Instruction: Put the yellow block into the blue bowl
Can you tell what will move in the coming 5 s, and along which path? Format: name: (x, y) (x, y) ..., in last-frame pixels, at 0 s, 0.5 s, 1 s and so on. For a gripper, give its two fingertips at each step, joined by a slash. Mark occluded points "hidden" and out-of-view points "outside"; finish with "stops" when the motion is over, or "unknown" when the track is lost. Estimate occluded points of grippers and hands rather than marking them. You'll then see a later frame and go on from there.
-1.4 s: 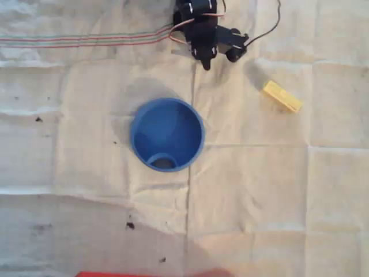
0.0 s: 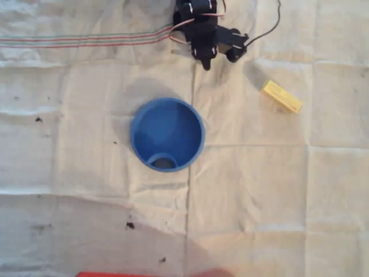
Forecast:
yellow block: (283, 96) (283, 96) (283, 96) (283, 96) (283, 96) (283, 96) (283, 96) (283, 96) (284, 103) (287, 110) (240, 124)
gripper: (207, 68)/(207, 68) (217, 72)/(217, 72) (245, 90)/(245, 90) (272, 101)/(272, 101) (270, 97)/(270, 97) (272, 94)/(289, 81) (273, 100)/(291, 86) (268, 98)/(285, 85) (268, 97)/(272, 94) (280, 103)/(285, 102) (232, 121)/(238, 122)

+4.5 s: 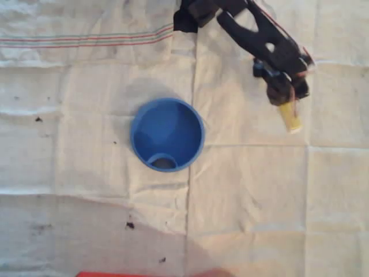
yellow block: (287, 110) (240, 124) (183, 138) (178, 134) (174, 129) (170, 126) stops
gripper: (280, 103)/(285, 102) (232, 121)/(238, 122) (184, 125)/(188, 128) (169, 122)/(173, 126) (171, 114)/(175, 118) (171, 116)/(181, 124) (183, 118)/(183, 118) (214, 105)/(214, 105) (252, 67)/(252, 67) (246, 77)/(246, 77) (254, 90)/(254, 90)

